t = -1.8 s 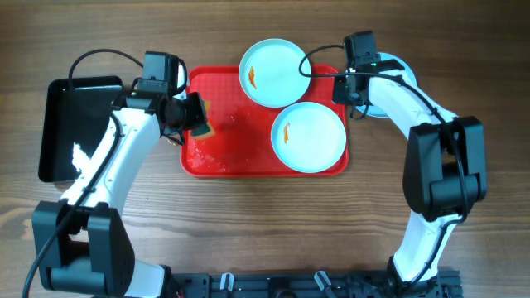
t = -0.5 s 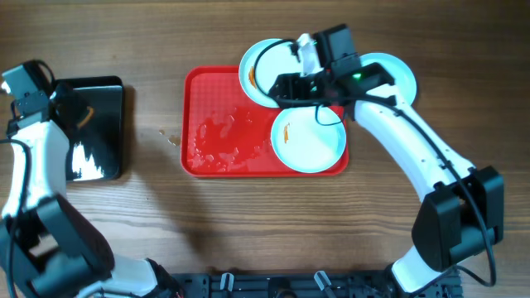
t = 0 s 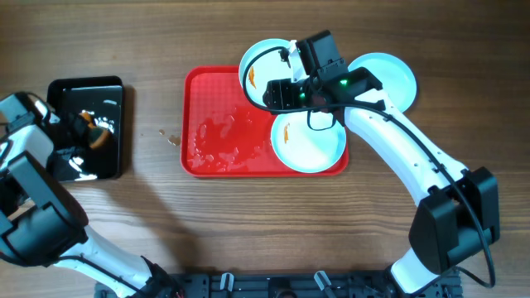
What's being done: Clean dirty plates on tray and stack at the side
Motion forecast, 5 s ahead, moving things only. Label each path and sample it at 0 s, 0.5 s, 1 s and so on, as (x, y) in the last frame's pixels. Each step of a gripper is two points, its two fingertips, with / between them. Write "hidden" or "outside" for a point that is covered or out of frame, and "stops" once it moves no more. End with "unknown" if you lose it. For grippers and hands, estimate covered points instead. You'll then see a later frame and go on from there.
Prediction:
orange and green sponge: (94, 131) (85, 137) (84, 137) (84, 137) (84, 137) (88, 130) (89, 94) (85, 111) (65, 84) (51, 61) (69, 82)
light blue plate: (275, 73) (275, 73) (275, 73) (275, 73) (267, 75) (220, 103) (221, 125) (229, 125) stops
robot's left gripper: (90, 129)/(90, 129) (82, 138)/(82, 138) (84, 139)/(84, 139) (83, 138)/(83, 138) (82, 138)/(82, 138) (87, 130)/(87, 130) (90, 95)/(90, 95) (81, 111)/(81, 111) (84, 111)/(84, 111) (65, 84)/(65, 84) (34, 49)/(34, 49)
robot's right gripper: (265, 99)/(292, 95) (275, 79)/(311, 73) (296, 52)/(334, 49) (299, 68)/(318, 67) (300, 73)/(301, 73) (257, 95)/(257, 95) (257, 117)/(257, 117) (264, 118)/(264, 118) stops

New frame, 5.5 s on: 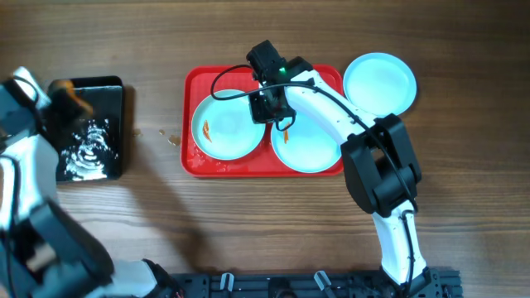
orange and green sponge: (73, 99) (53, 64) (118, 73) (196, 97) (227, 116) (218, 121) (213, 123) (207, 124) (205, 123) (213, 111) (218, 110)
light blue plate: (229, 125) (229, 122) (229, 118) (227, 118) (226, 118) (224, 119) (224, 120) (224, 121) (228, 117) (248, 92) (280, 60)
robot's left gripper: (68, 99)/(68, 98) (95, 126)/(95, 126) (124, 72)/(124, 72) (197, 98)/(197, 98) (228, 115)/(228, 115) (202, 115)/(202, 115) (192, 100)/(192, 100) (226, 127)/(226, 127) (188, 122)/(188, 122) (207, 94)/(208, 94) (215, 105)/(215, 105)
robot's right gripper: (263, 117)/(264, 117) (263, 117)/(264, 117) (263, 115)/(264, 115) (261, 116)/(262, 116) (261, 117)/(262, 117) (259, 119)/(259, 119) (259, 120)/(259, 120) (259, 120)/(259, 120) (256, 121)/(257, 121) (278, 90)/(278, 90) (308, 44)/(308, 44)

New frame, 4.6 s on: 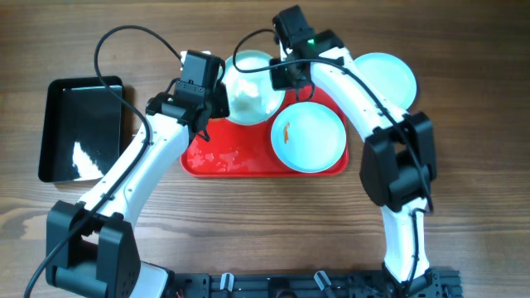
light blue plate: (252, 87) (280, 58) (293, 53) (357, 62) (384, 77) (382, 82) stops
light blue plate: (308, 137) (308, 137) (308, 137) (308, 137) (308, 137) (308, 137) (308, 137) (307, 138) (306, 138) (304, 138) (293, 135)
robot's left gripper: (211, 97)/(212, 97) (216, 106)/(217, 106) (220, 109)/(221, 109) stops
robot's right gripper: (285, 77)/(286, 77) (309, 41)/(309, 41) (315, 49)/(315, 49) (401, 63)/(401, 63) (395, 90)/(420, 111) (326, 113)/(358, 122) (333, 125)/(348, 124) (339, 137)/(345, 136) (342, 137)/(348, 137) (339, 135)/(343, 135) (325, 134)/(331, 135)

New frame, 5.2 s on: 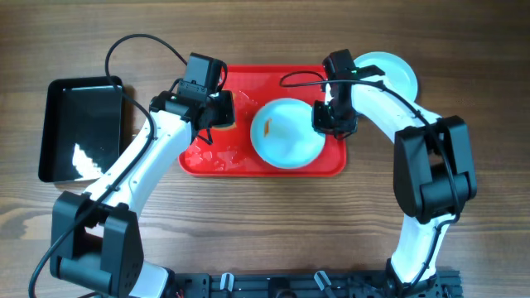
orange and green sponge: (224, 111) (229, 108) (232, 117) (240, 116) (232, 116) (217, 106) (239, 118) (223, 125) (215, 118) (211, 109) (211, 109)
light blue plate: (287, 133) (243, 126) (247, 124) (247, 124) (244, 124) (246, 125) (248, 127) (244, 127) (272, 96) (308, 57) (333, 52)
robot's left gripper: (223, 107)/(223, 107) (228, 104)/(228, 104) (232, 113)/(232, 113) (240, 112)/(240, 112) (223, 115)/(223, 115) (199, 91)/(199, 91) (247, 118)/(247, 118) (213, 127)/(213, 127) (188, 98)/(188, 98) (206, 104)/(206, 104) (207, 104)/(207, 104)
robot's right gripper: (320, 131)/(322, 132) (278, 122)/(278, 122) (281, 120)/(281, 120) (281, 120)/(281, 120) (282, 122)/(282, 122) (283, 125)/(284, 125) (283, 125)/(283, 125) (280, 126)/(281, 126) (290, 116)/(290, 116) (344, 41)/(344, 41) (349, 22)/(349, 22)

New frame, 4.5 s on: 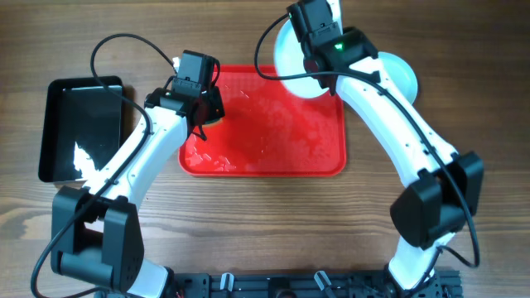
orange and green sponge: (211, 109) (211, 109) (211, 109) (211, 109) (202, 89) (92, 108) (90, 127) (88, 130) stops
light blue plate: (308, 57) (333, 52) (358, 47) (375, 69) (380, 85) stops
robot's left gripper: (206, 104)/(206, 104) (207, 104)/(207, 104) (207, 105)/(207, 105) (207, 105)/(207, 105) (204, 90)/(204, 90) (80, 101)/(80, 101) (80, 128)/(96, 107) (93, 117)/(118, 86) stops
robot's right gripper: (344, 41)/(344, 41) (349, 22)/(349, 22) (360, 51)/(360, 51) (422, 82)/(424, 83) (360, 73)/(375, 83) (257, 117)/(281, 114) (253, 122)/(288, 120) (297, 142)/(340, 136) (300, 149)/(344, 144) (323, 111)/(365, 98) (345, 163)/(382, 140)

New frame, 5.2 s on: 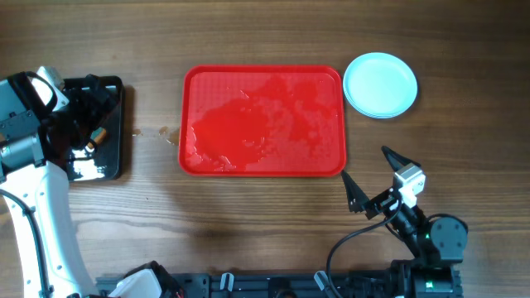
robot's left gripper: (95, 117)/(120, 86) (95, 117)/(120, 86) (95, 117)/(120, 86) (95, 117)/(120, 86) (125, 124)/(158, 105) (151, 150)/(188, 148) (148, 156)/(187, 158) (141, 157)/(183, 159) (132, 157)/(177, 158) (124, 159)/(170, 157) (123, 160)/(169, 157)
robot's right gripper: (344, 171)/(382, 148) (361, 159)/(403, 148) stops

